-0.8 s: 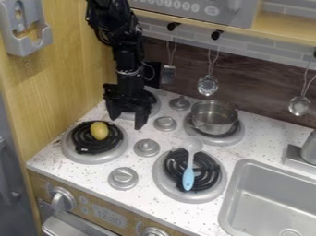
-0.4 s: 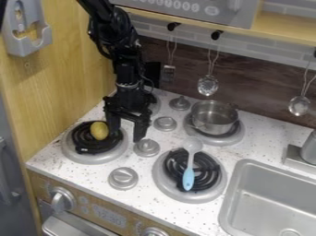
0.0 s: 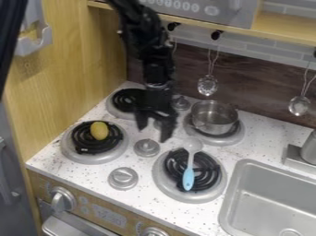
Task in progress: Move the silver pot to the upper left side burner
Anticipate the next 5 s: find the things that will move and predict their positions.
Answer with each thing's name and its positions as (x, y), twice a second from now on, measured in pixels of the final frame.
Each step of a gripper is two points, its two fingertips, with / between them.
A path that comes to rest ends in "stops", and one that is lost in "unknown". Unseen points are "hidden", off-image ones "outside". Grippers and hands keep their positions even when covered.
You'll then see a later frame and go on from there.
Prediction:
silver pot: (214, 117) (214, 117) (214, 117) (214, 117) (207, 118) (192, 114) (156, 99) (133, 93) (131, 94) (132, 96) (132, 97)
black robot gripper: (141, 130)/(163, 141) (192, 120)/(211, 128) (212, 120)/(227, 131) (218, 124)/(226, 137) (216, 129)/(221, 137) (205, 125)/(209, 130) (169, 107)/(173, 112) (147, 100)/(150, 105) (143, 100)/(150, 105) (140, 98)/(151, 105) (135, 104)/(152, 112)

